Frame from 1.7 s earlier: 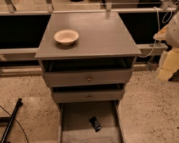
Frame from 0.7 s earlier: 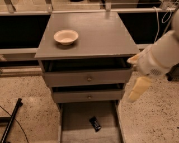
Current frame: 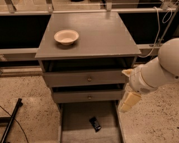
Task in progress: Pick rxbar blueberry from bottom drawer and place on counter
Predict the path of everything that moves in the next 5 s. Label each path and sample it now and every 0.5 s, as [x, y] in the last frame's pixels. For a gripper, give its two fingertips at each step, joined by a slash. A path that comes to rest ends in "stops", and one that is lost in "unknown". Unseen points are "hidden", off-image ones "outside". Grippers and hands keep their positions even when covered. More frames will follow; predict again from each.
robot gripper: [122, 72]/[121, 111] [111, 85]/[107, 118] [103, 94]/[98, 124] [103, 97]/[97, 124] [103, 99]/[97, 124] [103, 101]/[96, 124] [103, 103]/[96, 124] [104, 107]/[96, 127] [105, 113]/[95, 131] [100, 119]/[95, 129] [99, 120]/[95, 125]

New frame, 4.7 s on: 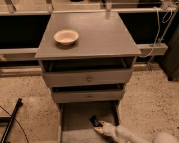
dark blue rxbar blueberry bar: [96, 123] [97, 122] [99, 121] [100, 120] stops
robot gripper: [99, 121]/[94, 128] [99, 119]/[96, 124] [100, 117]/[98, 120] [100, 115]/[99, 117] [100, 114]/[98, 116] [100, 115]/[97, 120] [104, 115]/[96, 125] [106, 115]/[95, 129] [105, 117]/[96, 126] [104, 117]/[98, 124] [103, 118]/[99, 122]

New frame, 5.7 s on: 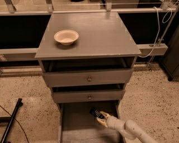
dark blue rxbar blueberry bar: [97, 114] [97, 112] [97, 110] [109, 98] [114, 92] [114, 89] [114, 85] [114, 67] [110, 55] [105, 46] [103, 33]
robot gripper: [100, 112]/[97, 118] [100, 110]/[97, 117] [100, 106]/[98, 115] [111, 94]/[110, 103] [116, 88]/[116, 97] [116, 84]/[117, 94] [117, 80]/[118, 91] [116, 60]/[117, 72] [111, 48]/[113, 59] [107, 40]/[108, 49] [107, 29]/[107, 37]

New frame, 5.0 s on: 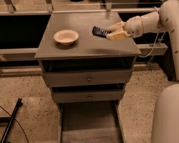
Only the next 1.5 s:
dark blue rxbar blueberry bar: [103, 33] [109, 26] [109, 33] [107, 42]
robot gripper: [107, 29]/[107, 37] [113, 24]/[111, 30] [115, 22]/[111, 30] [115, 23]/[110, 32]

